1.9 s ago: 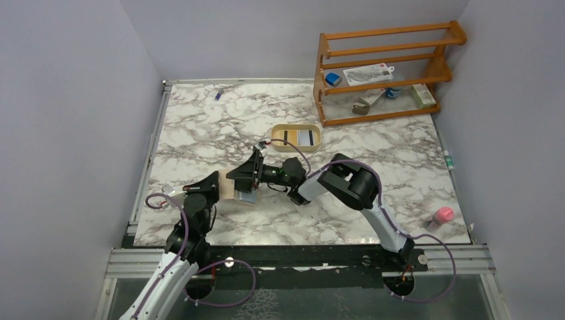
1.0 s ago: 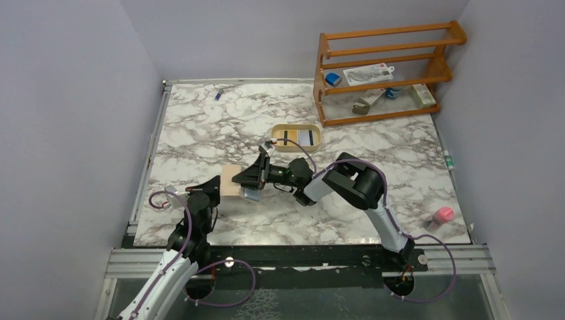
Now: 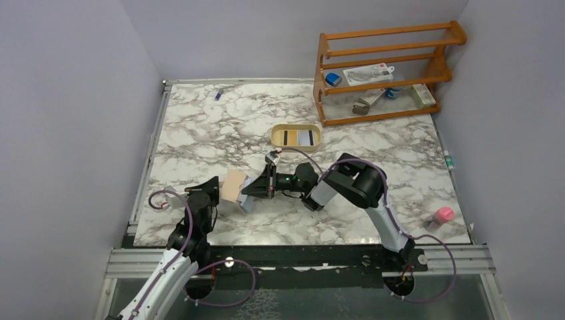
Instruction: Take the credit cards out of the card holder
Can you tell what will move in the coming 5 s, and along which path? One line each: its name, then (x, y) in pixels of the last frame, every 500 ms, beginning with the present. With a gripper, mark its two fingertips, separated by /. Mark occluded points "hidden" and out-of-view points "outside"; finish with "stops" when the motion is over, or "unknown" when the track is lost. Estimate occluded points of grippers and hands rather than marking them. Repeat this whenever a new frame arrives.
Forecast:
grey credit card: (248, 187) (268, 162) (288, 137) (305, 122) (305, 136) (305, 144) stops
left gripper: (216, 176)/(219, 178) (216, 175)/(218, 177) (216, 174)/(218, 176) (215, 173)/(217, 175) (215, 173)/(218, 175) (215, 173)/(218, 175) (215, 183)/(218, 186) (214, 193)/(217, 197) (213, 193)/(216, 198) (212, 191)/(215, 197) (211, 189)/(215, 196)
right gripper: (241, 191)/(242, 193) (263, 166)/(265, 168) (286, 142)/(287, 144) (304, 126)/(306, 129) (307, 137)/(310, 140) (310, 141)/(313, 144) (293, 167)/(295, 170) (276, 192)/(277, 195) (258, 191)/(259, 194) (253, 197)/(255, 200) (249, 203)/(250, 206)

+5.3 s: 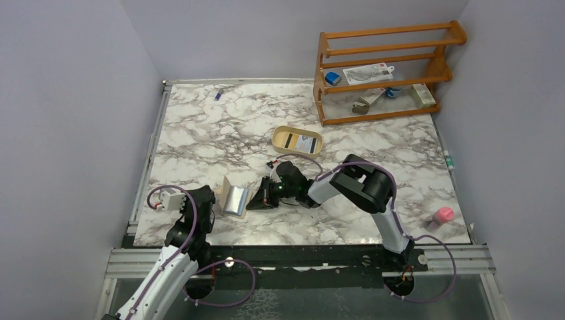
beige card holder: (233, 198) (232, 198) (231, 199) (231, 195) (230, 180) (231, 160) (236, 153) (238, 152) (235, 151) (233, 152) (244, 160)
left gripper: (210, 187)/(215, 195) (208, 176)/(215, 185) (216, 176)/(222, 184) (221, 181)/(226, 188) (222, 173)/(226, 178) (227, 152)/(229, 154) (231, 147)/(234, 149) (234, 146)/(237, 148) (230, 146)/(232, 148) (225, 147)/(228, 149) (230, 151)/(233, 153)
right gripper: (246, 207)/(247, 210) (249, 196)/(251, 199) (256, 180)/(257, 183) (260, 188)/(262, 191) (263, 188)/(266, 191) (262, 178)/(264, 185) (259, 169)/(260, 181) (255, 157)/(255, 168) (253, 150)/(254, 158) (253, 151)/(254, 155) (263, 152)/(265, 154)

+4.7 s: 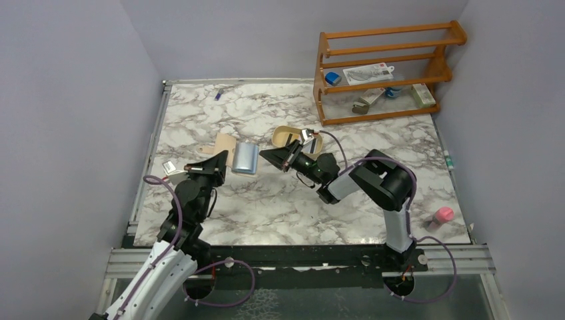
beige card holder: (236, 155) (250, 164) (278, 169) (289, 180) (297, 193) (305, 200) (309, 198) (311, 195) (303, 195) (289, 170) (279, 149)
left gripper: (226, 150)/(229, 152) (233, 151)/(237, 153) (251, 149)/(253, 152) (263, 153)/(270, 163) (276, 159)/(285, 175) (297, 173)/(296, 194) (299, 183)/(298, 207) (300, 192)/(307, 211) (294, 186)/(296, 199) (279, 168)/(282, 177) (269, 154)/(275, 161)
right gripper: (259, 152)/(260, 155) (267, 151)/(268, 154) (279, 157)/(281, 160) (290, 168)/(291, 170) (300, 178)/(302, 180) (307, 183)/(309, 186) (306, 179)/(308, 182) (307, 176)/(309, 179) (315, 159)/(316, 162) (323, 155)/(319, 165) (322, 151)/(314, 166)

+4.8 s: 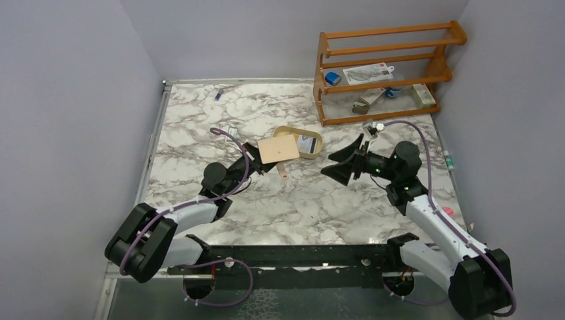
beige card holder: (278, 149) (280, 148) (284, 158) (285, 177) (284, 180) (290, 183) (296, 182) (294, 177) (284, 170) stops
left gripper: (267, 154)/(273, 162) (271, 153)/(278, 161) (277, 163)/(284, 170) (284, 176)/(288, 182) (289, 177)/(290, 183) (293, 182)/(293, 190) (296, 180)/(299, 188) (294, 181)/(302, 187) (285, 178)/(292, 182) (285, 176)/(292, 179) (293, 180)/(299, 183)
right gripper: (328, 156)/(320, 171) (313, 143)/(303, 157) (300, 136)/(292, 146) (296, 152)/(293, 156) (297, 178)/(300, 183) (294, 179)/(299, 189) (287, 168)/(290, 179) (286, 161)/(290, 172) (288, 161)/(291, 174) (282, 151)/(286, 169) (283, 152)/(279, 170)

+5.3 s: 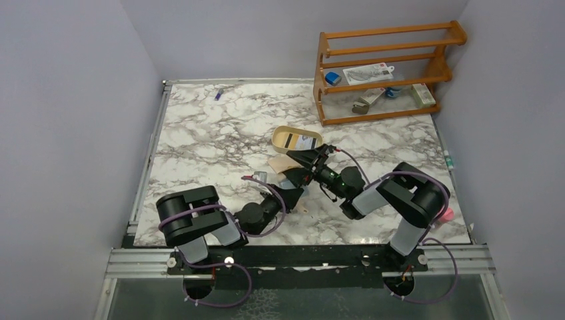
beige card holder: (287, 172) (283, 172) (278, 169) (270, 166) (266, 164) (265, 163) (264, 162) (260, 162) (254, 160) (255, 168) (255, 176)
left gripper: (298, 184)/(304, 188) (293, 187)/(300, 190) (288, 183)/(295, 185) (281, 179)/(288, 181) (276, 179)/(283, 180) (273, 176)/(280, 178) (270, 175)/(277, 177) (267, 174)/(274, 176) (264, 173)/(271, 174) (269, 178)/(276, 179) (270, 183)/(277, 184)
right gripper: (286, 153)/(282, 171) (287, 150)/(283, 176) (281, 146)/(280, 173) (279, 145)/(275, 166) (276, 148)/(273, 162) (271, 151)/(270, 164) (267, 155)/(268, 166) (264, 156)/(265, 166) (260, 151)/(257, 164) (254, 151)/(259, 171) (250, 157)/(259, 178)

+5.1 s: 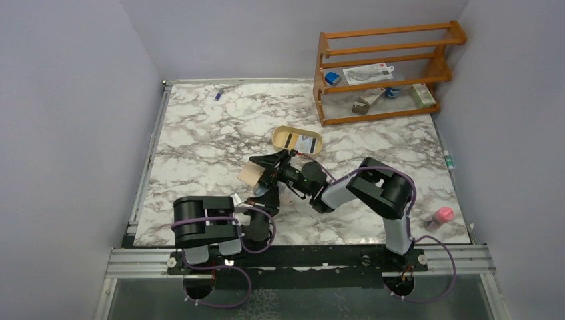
beige card holder: (254, 178) (258, 184) (260, 187) (257, 183) (252, 182) (248, 182) (246, 181) (252, 175) (263, 171) (266, 172) (267, 175)
left gripper: (270, 184)/(277, 185) (271, 188)/(278, 190) (269, 190)/(276, 192) (266, 188)/(273, 190) (265, 188)/(272, 190) (264, 189)/(270, 191) (263, 189)/(269, 190) (267, 192)/(273, 194) (274, 188)/(281, 190) (278, 188)/(285, 191) (280, 188)/(287, 192)
right gripper: (249, 158)/(259, 179) (250, 165)/(263, 185) (255, 170)/(267, 186) (257, 173)/(264, 183) (256, 175)/(261, 183) (255, 176)/(258, 182) (253, 172)/(253, 180) (258, 182)/(260, 189) (266, 176)/(268, 182) stops

